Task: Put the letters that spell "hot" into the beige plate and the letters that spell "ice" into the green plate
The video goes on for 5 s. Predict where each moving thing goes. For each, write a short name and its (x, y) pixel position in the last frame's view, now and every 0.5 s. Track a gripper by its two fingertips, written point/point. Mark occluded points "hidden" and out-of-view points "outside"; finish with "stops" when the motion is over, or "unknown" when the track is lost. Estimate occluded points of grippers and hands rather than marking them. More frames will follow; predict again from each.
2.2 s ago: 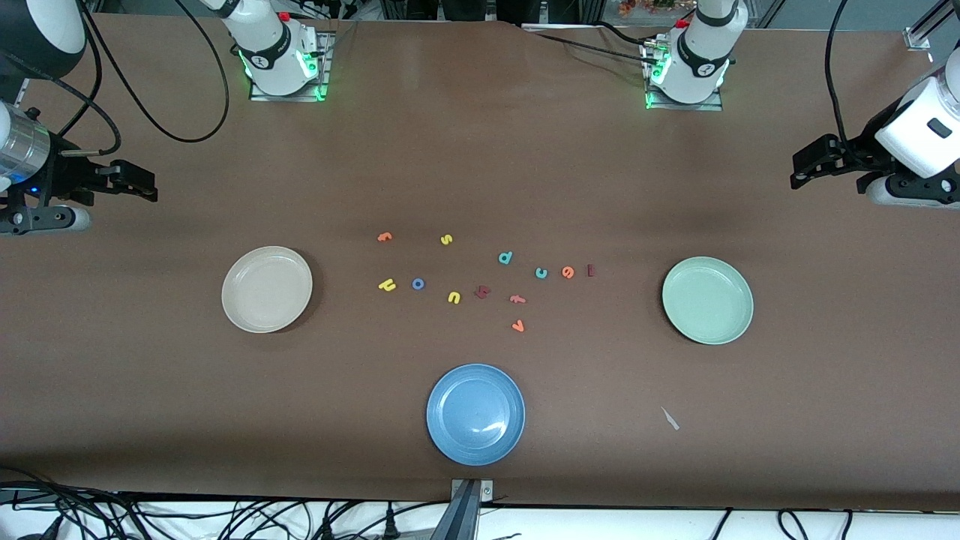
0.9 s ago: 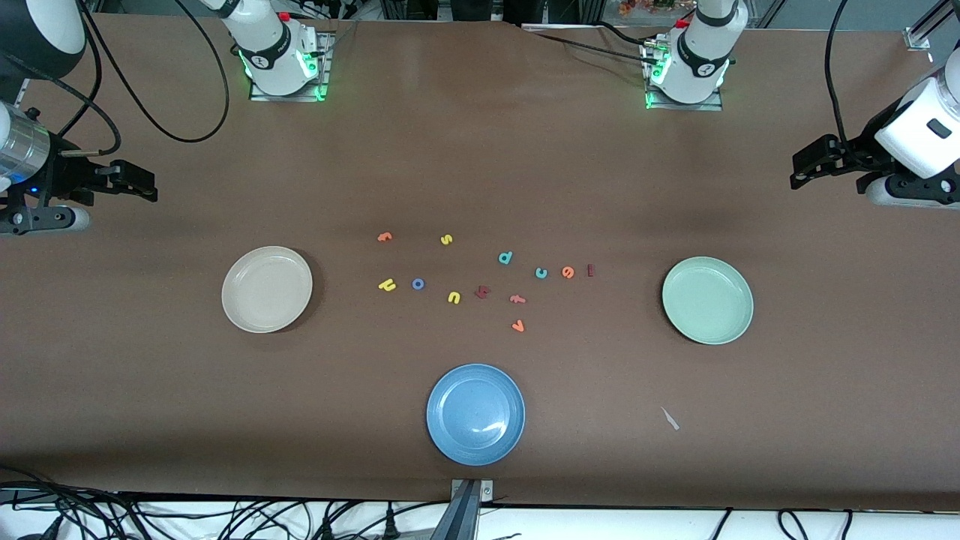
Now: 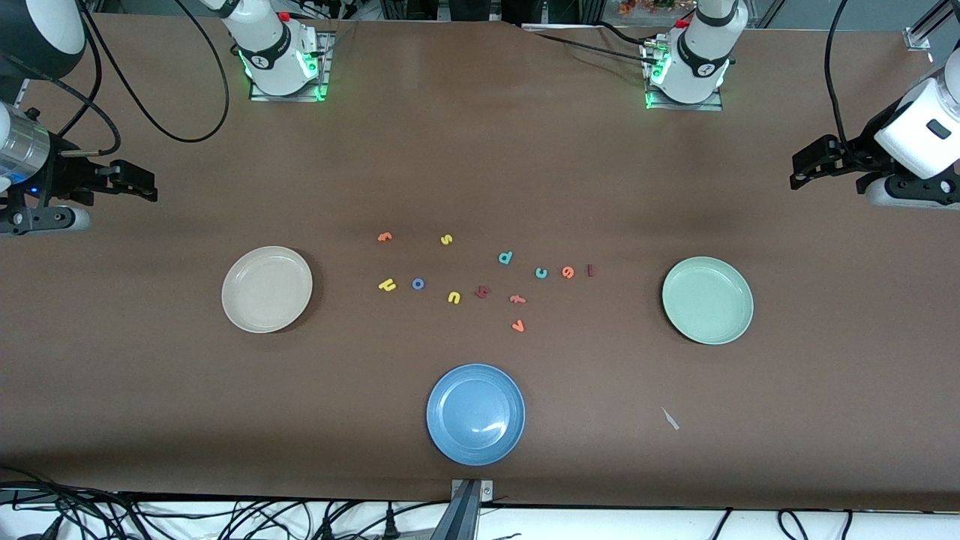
robot's left gripper: (794, 183)/(855, 187) (793, 184)/(854, 188) (784, 188)/(843, 193) (697, 199)/(750, 212) (623, 239)/(667, 256) (580, 261)/(620, 280) (532, 278)/(568, 288) (526, 272)/(546, 276) (530, 265)/(551, 268) stops
robot's right gripper: (96, 200)/(153, 196) (98, 201)/(156, 197) (186, 225)/(236, 215) (263, 244)/(310, 248) (346, 245)/(383, 266) (348, 255)/(381, 280) (381, 270)/(403, 300) (380, 274)/(401, 304) stops

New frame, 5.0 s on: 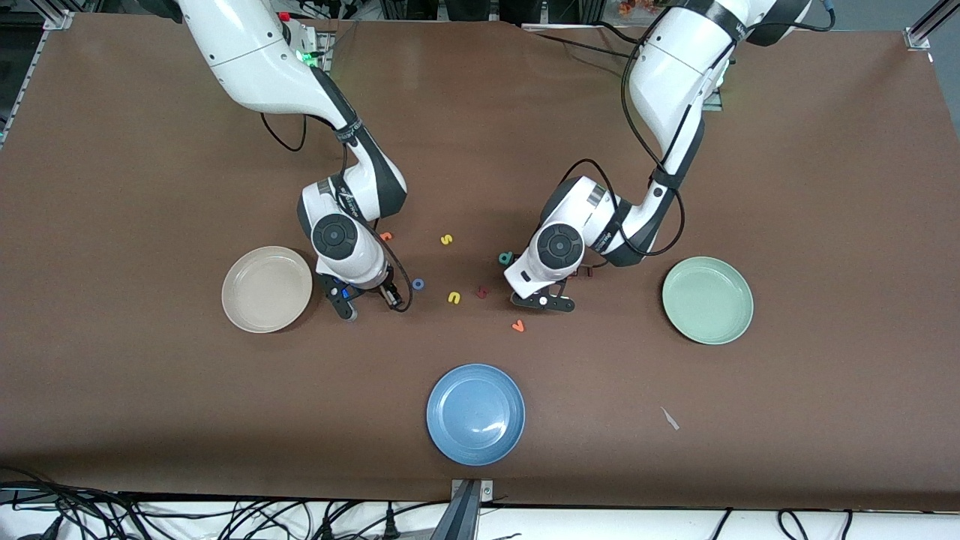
robot's left gripper: (533, 267)/(549, 269) (536, 270)/(546, 272) (570, 274)/(581, 275) (637, 288)/(649, 289) (689, 298)/(700, 300) (681, 307)/(693, 310) (662, 299)/(700, 309) (600, 280)/(637, 287) (558, 265)/(587, 272) (557, 268)/(580, 274) (556, 267)/(578, 273)
robot's right gripper: (383, 280)/(396, 300) (388, 287)/(394, 296) (375, 280)/(383, 287) (303, 274)/(314, 276) (268, 287)/(279, 286) (272, 275)/(297, 276) (316, 246)/(352, 262) (361, 234)/(384, 264) (375, 222)/(394, 249) stops

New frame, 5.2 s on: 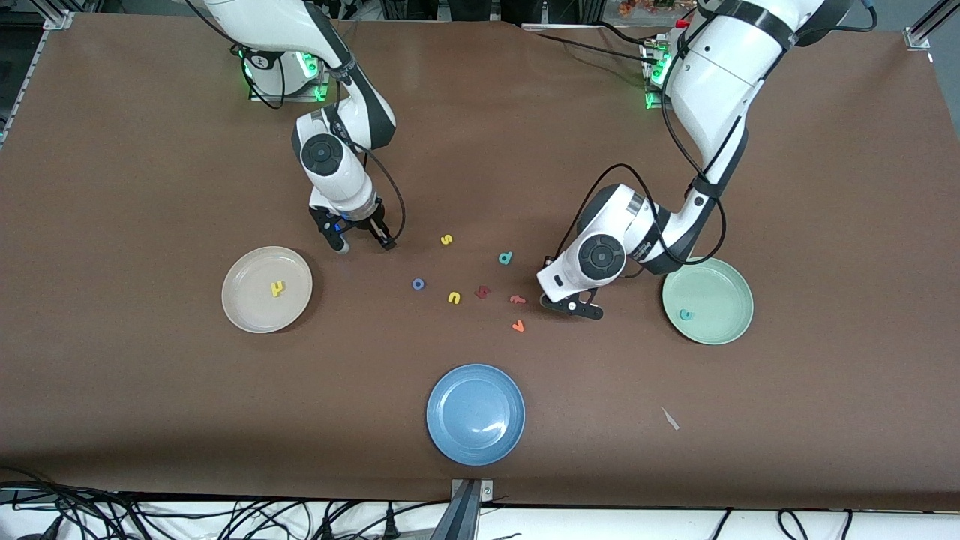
robot's left gripper: (562, 270)/(574, 273) (581, 272)/(592, 274) (662, 268)/(673, 271) (703, 273)/(714, 276) (702, 276)/(713, 279) (683, 272)/(711, 281) (617, 261)/(656, 267) (593, 266)/(615, 269) (583, 267)/(601, 269) (590, 267)/(592, 268) (609, 271)/(612, 271)
robot's right gripper: (378, 229)/(390, 246) (380, 233)/(387, 243) (383, 236)/(387, 241) (316, 237)/(323, 240) (263, 262)/(271, 262) (243, 277)/(259, 274) (289, 268)/(328, 267) (346, 264)/(386, 259) (380, 279)/(419, 271) (388, 290)/(426, 281) (394, 286)/(430, 279)

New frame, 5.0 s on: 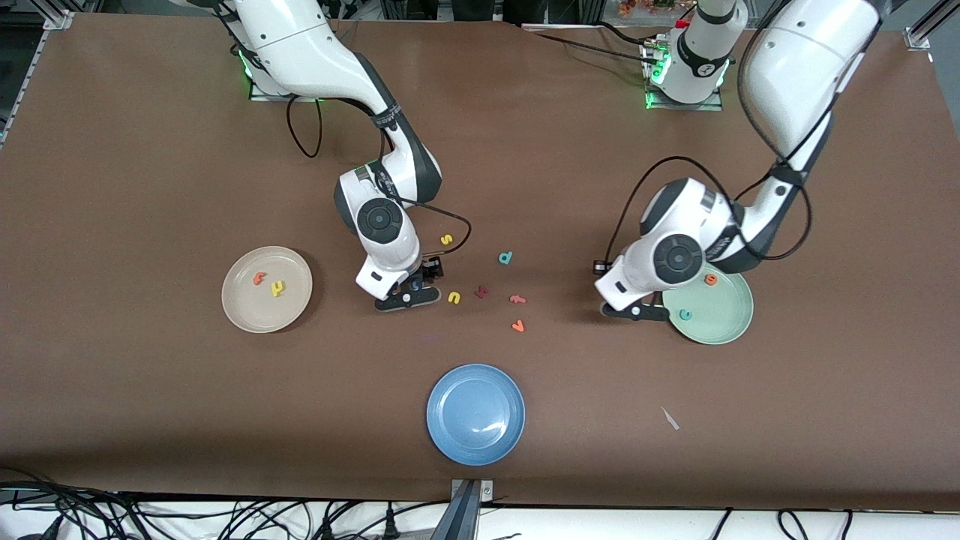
robot's left gripper: (615, 271)/(618, 271) (681, 285)/(684, 285) (678, 280)/(684, 282) (667, 279)/(700, 289) (681, 282)/(724, 295) (730, 284)/(786, 296) (748, 276)/(806, 288) (770, 256)/(829, 267) (786, 217)/(846, 226) (789, 211)/(849, 218) (789, 210)/(848, 216)
robot's right gripper: (395, 286)/(429, 279) (400, 284)/(429, 279) (404, 284)/(426, 280) (408, 285)/(427, 283) (410, 285)/(428, 283) (411, 285)/(428, 283) (411, 285)/(428, 283) (411, 285)/(428, 283) (414, 285)/(425, 283) (406, 286)/(418, 285) (318, 298)/(331, 297)

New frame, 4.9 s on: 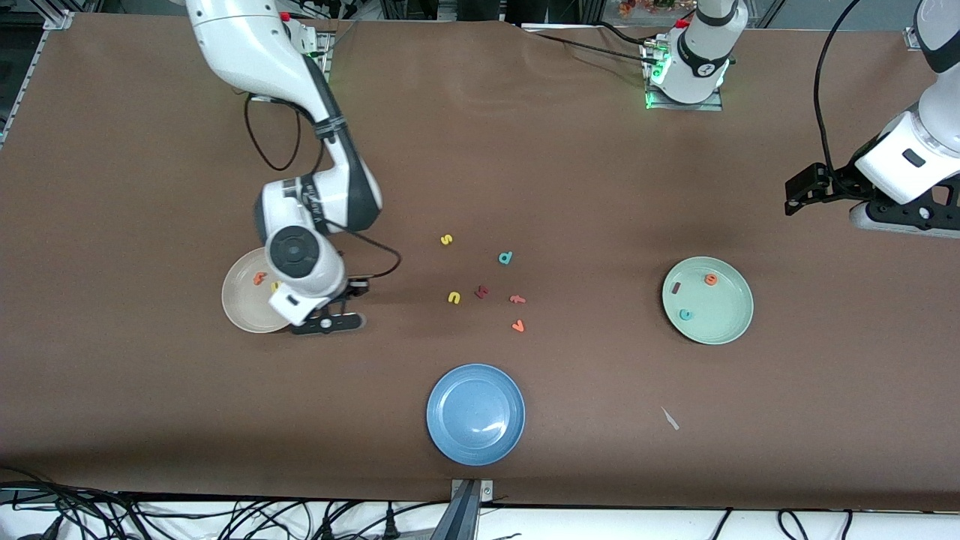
robot's left gripper: (788, 209)/(848, 216) (787, 209)/(845, 215) (778, 197)/(837, 204) (783, 189)/(843, 197) (792, 191)/(853, 198) stops
robot's right gripper: (337, 296)/(349, 295) (269, 291)/(282, 290) (268, 282)/(295, 280) (263, 286)/(305, 283) (272, 283)/(314, 281) (259, 284)/(303, 280) (224, 272)/(273, 265) (151, 220)/(207, 215) (96, 192)/(154, 193) (82, 188)/(141, 189) (88, 190)/(147, 191)

